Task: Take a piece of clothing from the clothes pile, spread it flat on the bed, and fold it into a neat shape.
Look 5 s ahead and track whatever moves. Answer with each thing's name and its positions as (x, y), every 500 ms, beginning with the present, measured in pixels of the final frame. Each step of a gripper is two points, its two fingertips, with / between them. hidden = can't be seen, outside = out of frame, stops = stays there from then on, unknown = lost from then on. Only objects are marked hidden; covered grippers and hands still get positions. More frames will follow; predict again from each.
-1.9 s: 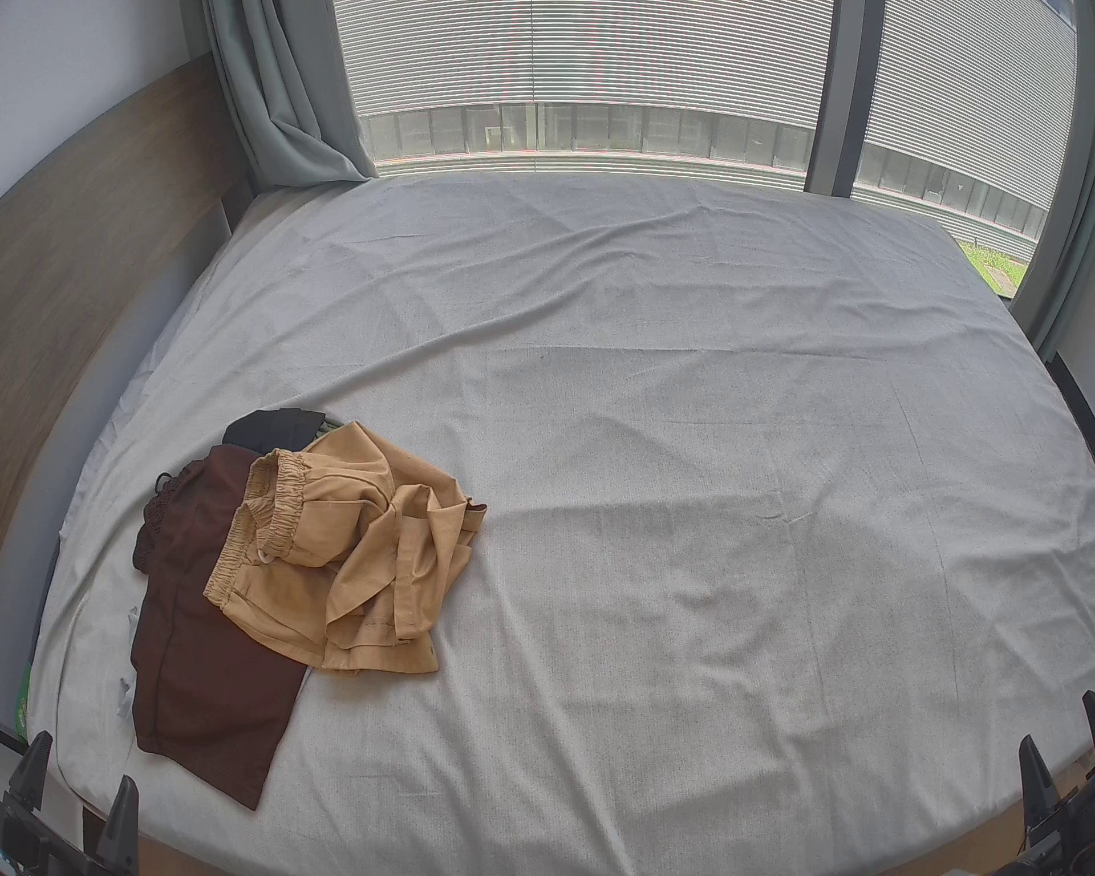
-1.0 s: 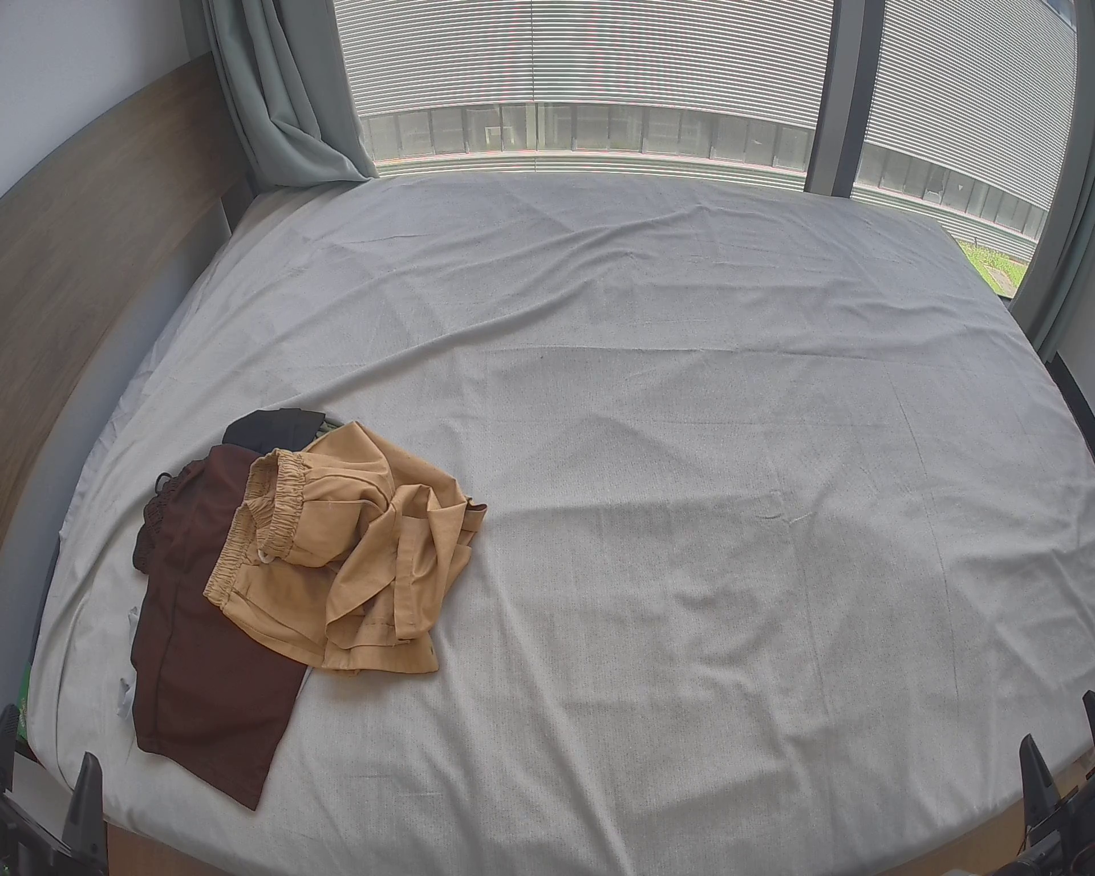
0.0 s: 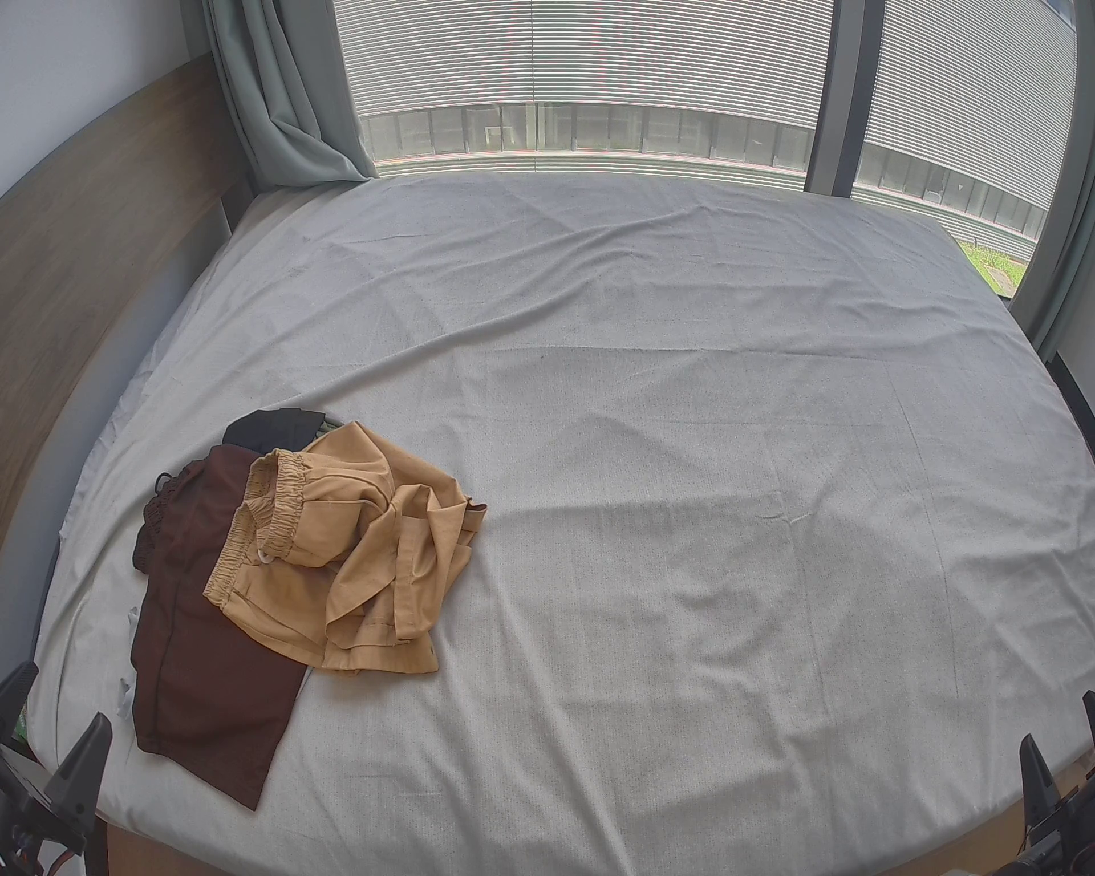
robot's left gripper: (37, 666)/(104, 718) (59, 632)/(115, 673) (103, 592)/(161, 622) (131, 548)/(183, 560) (160, 543)/(212, 545) (188, 533)/(239, 533) (210, 514)/(261, 511) (233, 502)/(284, 497) (251, 501)/(302, 494) (271, 501)/(321, 495) (296, 498)/(347, 494)

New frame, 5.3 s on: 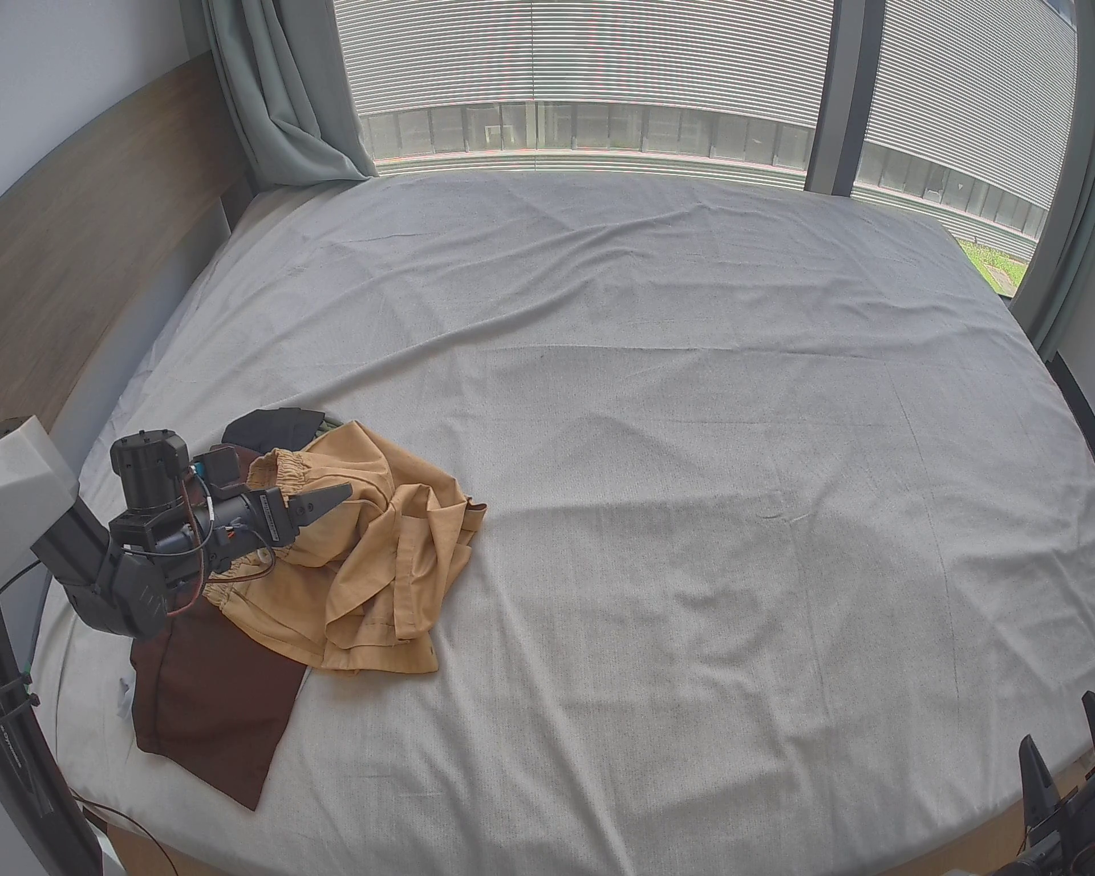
tan drawstring shorts: (349, 551) (349, 551) (349, 549) (351, 547) (352, 544) (351, 541) (353, 543) (362, 544) (378, 546) (422, 555) (465, 566)
robot's left gripper: (300, 496)/(350, 492) (325, 496)/(329, 496) (322, 492)/(325, 491) (298, 482)/(300, 480) (284, 463)/(286, 461) (287, 430)/(288, 427) (294, 445)/(295, 442) (306, 431)/(308, 427) (356, 424)/(357, 419) (440, 439)/(442, 435) (526, 458)/(529, 454)

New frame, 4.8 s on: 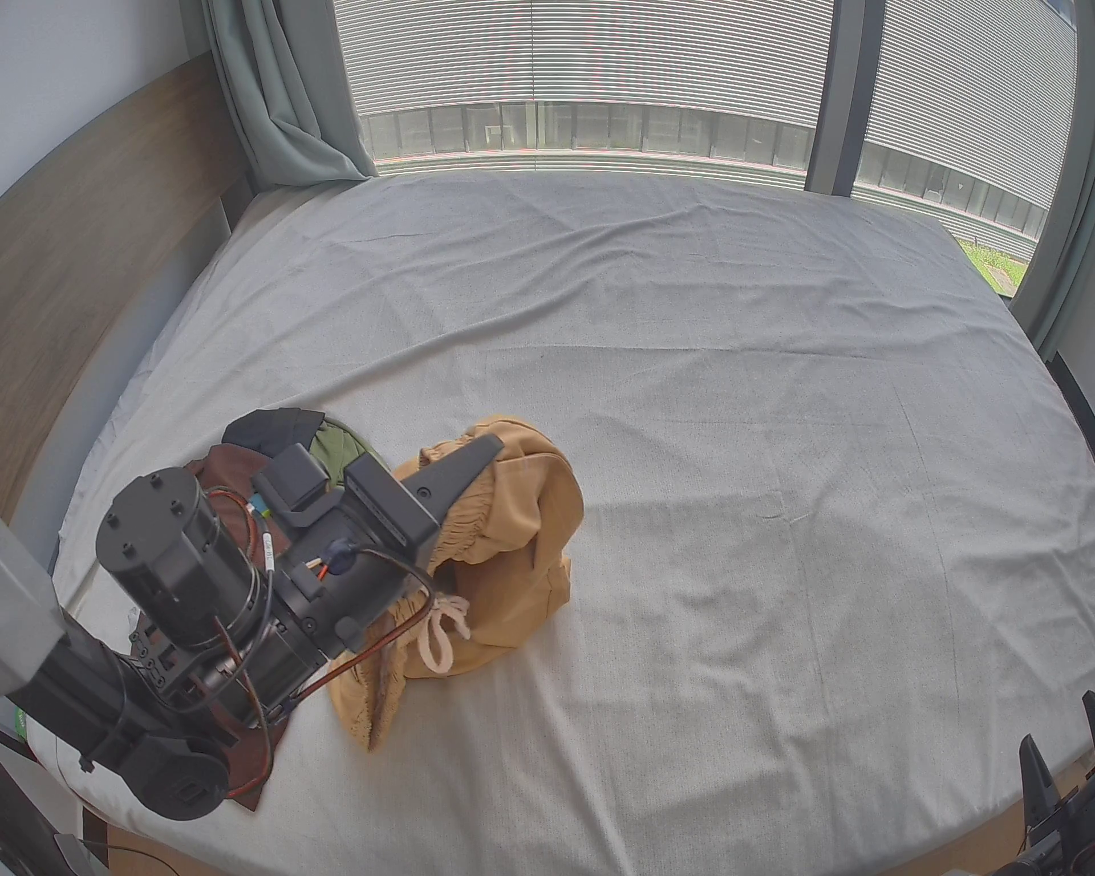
tan drawstring shorts: (448, 561) (489, 572) (536, 579) (606, 594) (685, 593) (764, 592) (776, 599) (690, 616) (632, 628) (617, 632) (601, 636)
robot's left gripper: (492, 451)/(495, 447) (577, 480)/(580, 476) (674, 511)/(678, 507) (756, 558)/(761, 556) (840, 534)/(845, 532) (927, 415)/(932, 411) (861, 338)/(865, 332) (628, 468)/(632, 465) (577, 497)/(580, 495) (504, 493)/(508, 491) (444, 516)/(447, 516)

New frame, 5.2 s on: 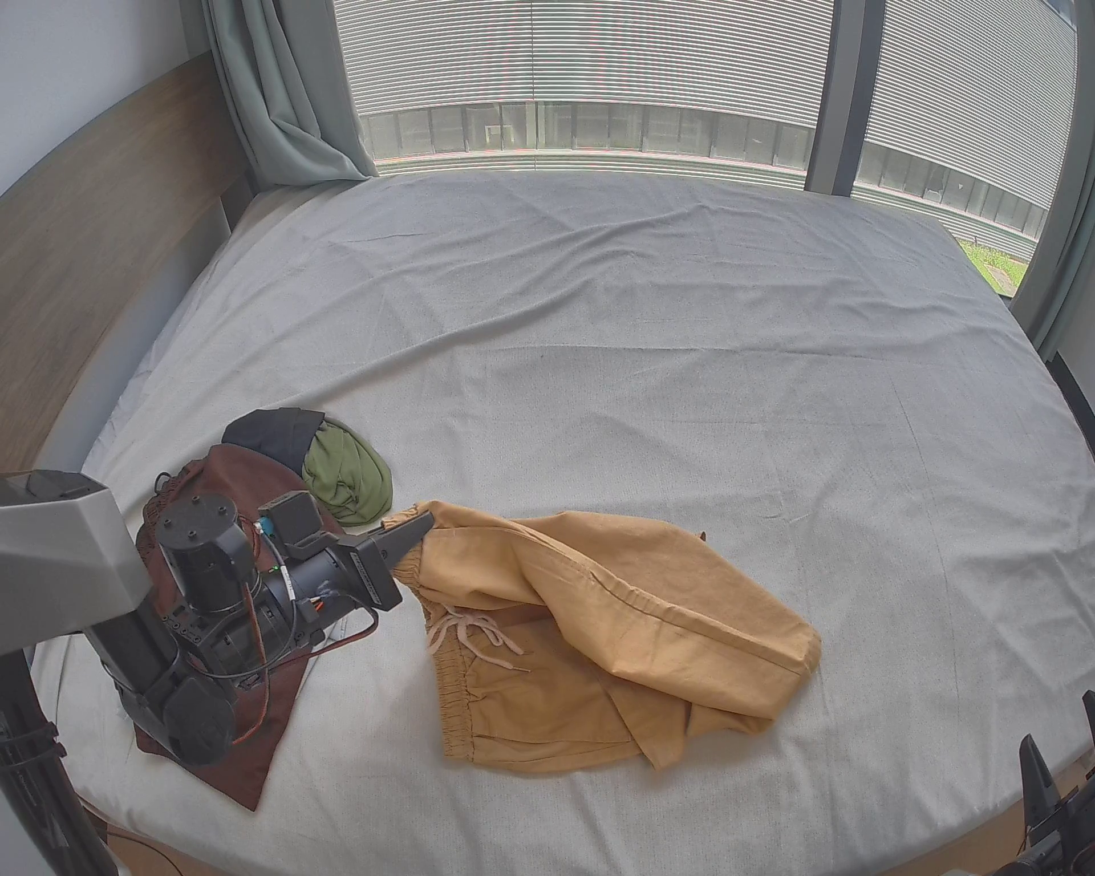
robot's left gripper: (427, 520)/(430, 520) (383, 530)/(386, 530) (386, 542)/(389, 542) stops
robot's right gripper: (1028, 736)/(1087, 693) (1028, 736)/(1087, 693) (1027, 737)/(1086, 693) (1029, 736)/(1088, 691) outside (1048, 609)/outside (989, 621)/(1039, 591) (950, 616)/(998, 590) (906, 633)/(952, 608) (882, 658)/(925, 639) (856, 663)/(900, 648)

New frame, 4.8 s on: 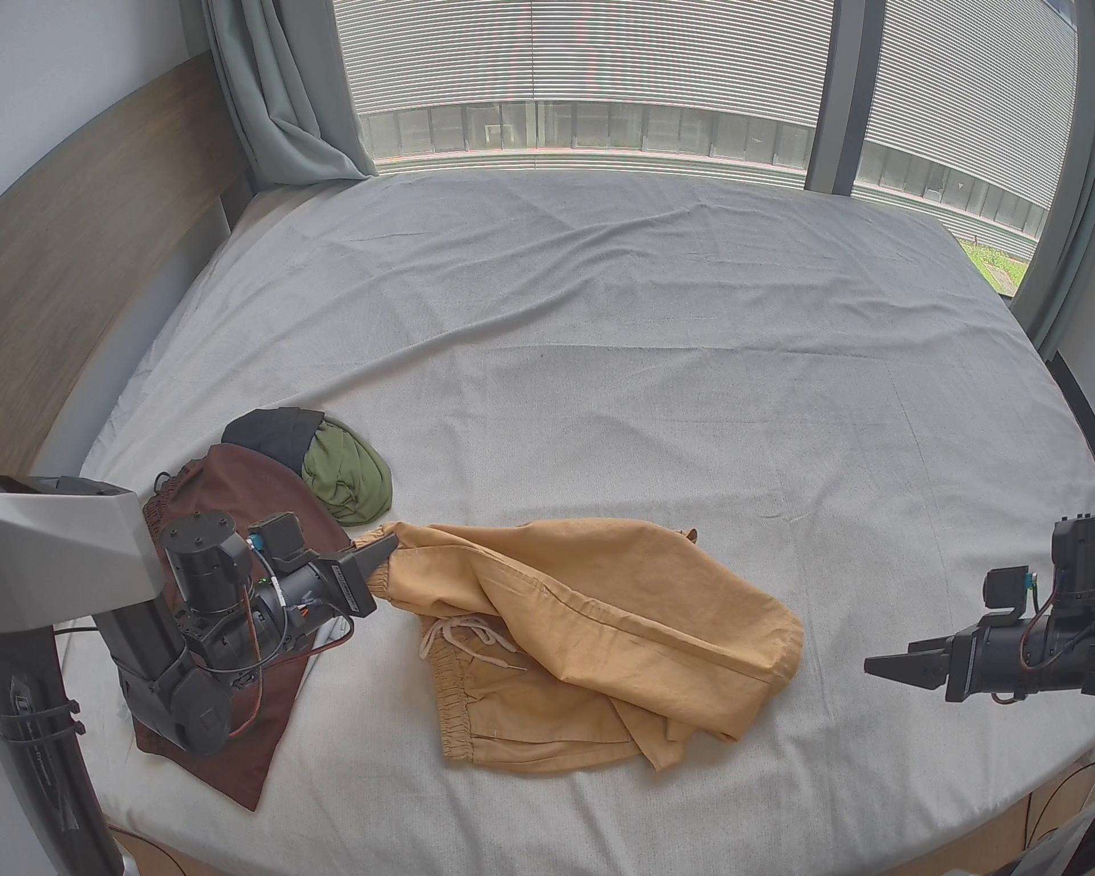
robot's right gripper: (867, 661)/(910, 645) (839, 659)/(880, 653) (811, 676)/(851, 670) (781, 666)/(820, 664) (753, 651)/(793, 658) (722, 677)/(765, 680) (716, 689)/(760, 680) (725, 661)/(762, 646) (689, 687)/(728, 670) (716, 671)/(718, 671) (754, 596)/(756, 596)

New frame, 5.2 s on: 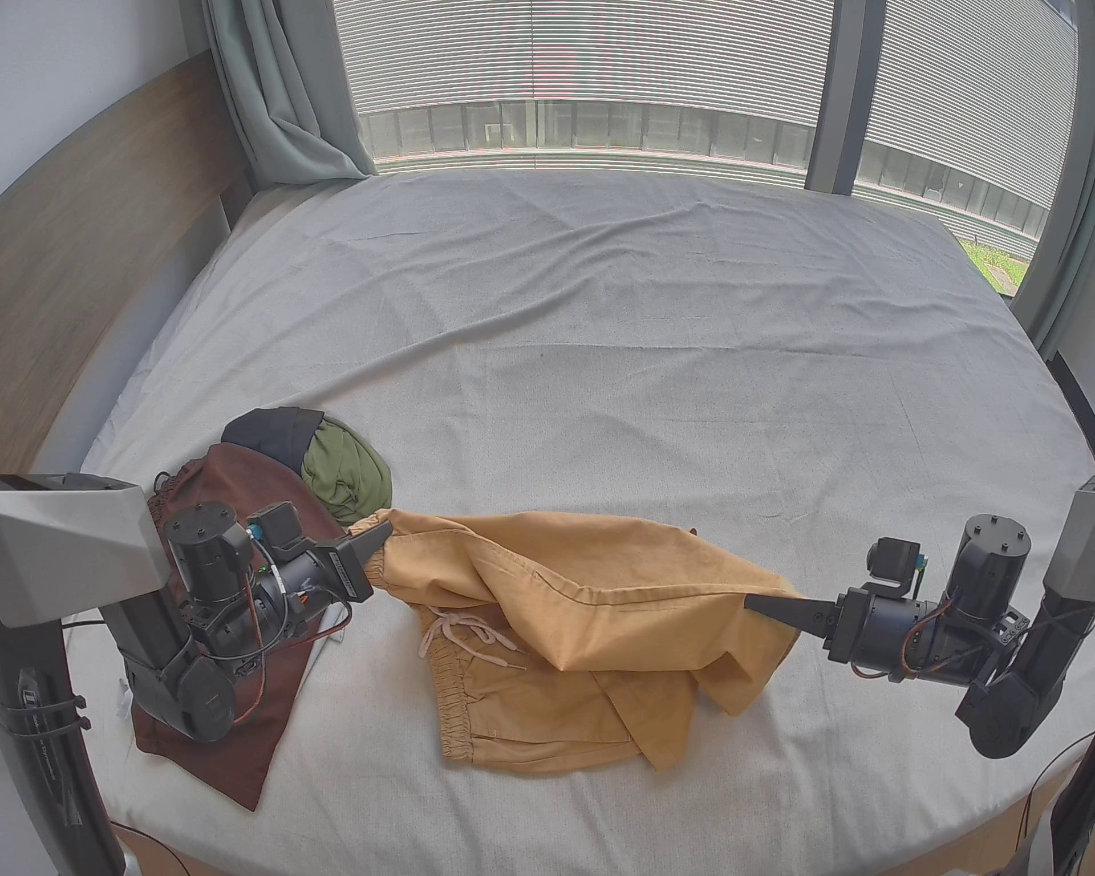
tan drawstring shorts: (578, 630) (579, 630) (579, 631) (580, 631) (571, 616) (561, 601) (552, 585) (550, 573) (556, 563) (563, 552) (565, 547)
robot's left gripper: (387, 529)/(390, 529) (387, 529)/(390, 528) (387, 528)/(390, 528) (387, 527)/(390, 527) (387, 497)/(391, 497) (378, 462)/(382, 463) (370, 430)/(373, 430) (362, 426)/(366, 427) (356, 425)/(360, 426) stops
robot's right gripper: (748, 598)/(749, 598) (714, 633)/(738, 632) (707, 626)/(738, 626) (722, 620)/(723, 620) (725, 609)/(727, 608) (740, 577)/(742, 576) (756, 547)/(757, 546) (771, 518)/(772, 518) (796, 481)/(797, 481) (815, 461)/(816, 461) (829, 450)/(830, 450)

